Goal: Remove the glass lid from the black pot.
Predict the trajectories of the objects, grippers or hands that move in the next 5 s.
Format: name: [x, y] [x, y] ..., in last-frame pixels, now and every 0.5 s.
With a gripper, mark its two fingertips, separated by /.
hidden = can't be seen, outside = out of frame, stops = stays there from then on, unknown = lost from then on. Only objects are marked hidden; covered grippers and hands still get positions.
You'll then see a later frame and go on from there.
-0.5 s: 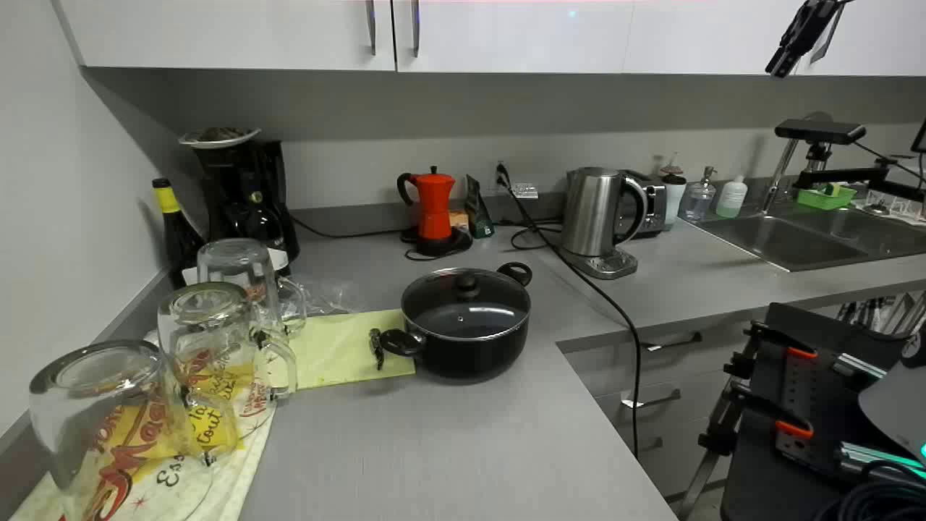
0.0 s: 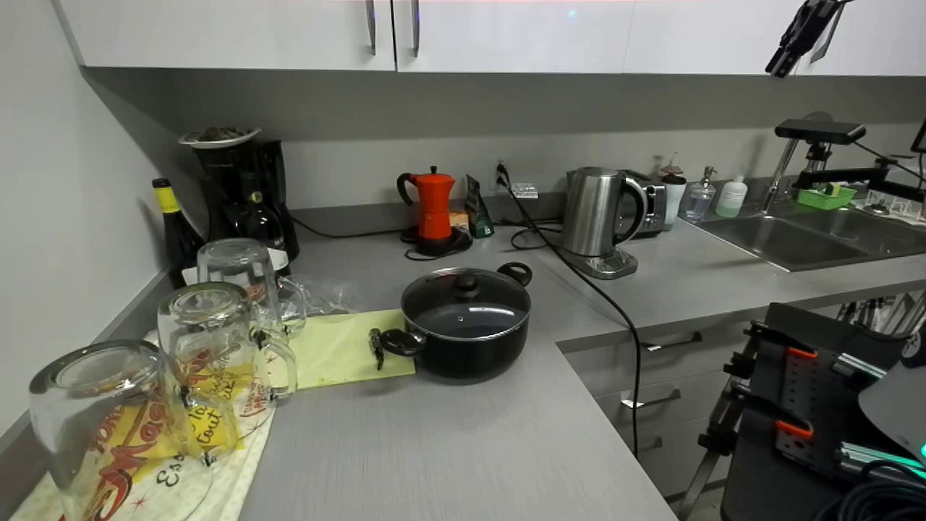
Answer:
gripper: [771, 71]/[774, 80] [738, 81]/[743, 91] [670, 105]/[677, 120] [606, 118]/[616, 137] [545, 147]/[560, 167] [504, 180]/[522, 199] [475, 219]/[493, 238] [463, 248]/[481, 267] [456, 269]/[476, 288] [456, 280]/[470, 293] [454, 279]/[465, 288]

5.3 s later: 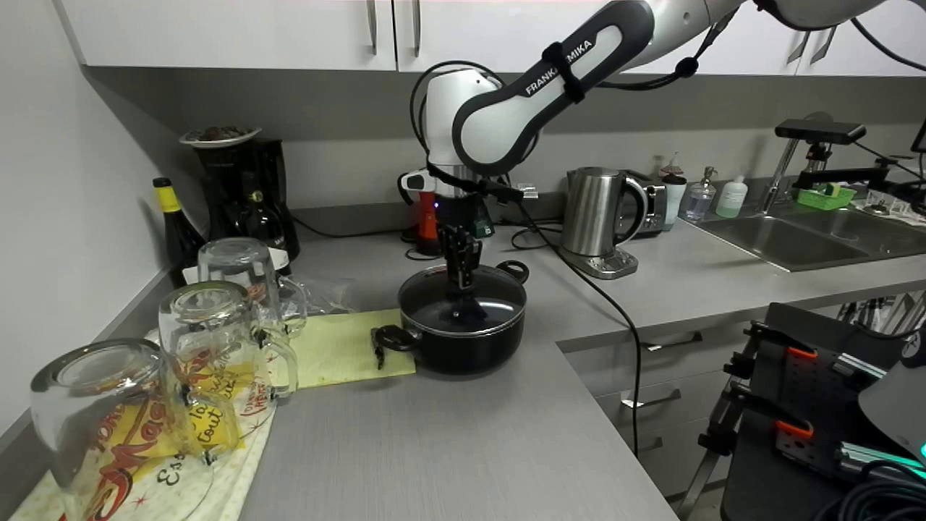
glass lid with black knob: [462, 298] [463, 287] [485, 320] [509, 355] [527, 394] [537, 426] [542, 442] [551, 460] [548, 473] [540, 476] [538, 476]
gripper: [453, 277]/[464, 287] [452, 262]/[465, 273] [464, 284]/[483, 294] [489, 331]/[516, 339] [507, 370]/[540, 376] [515, 397]/[551, 400] [516, 415]/[552, 415] [531, 433]/[565, 430] [527, 450]/[561, 447] [522, 452]/[555, 451] [510, 453]/[572, 450]

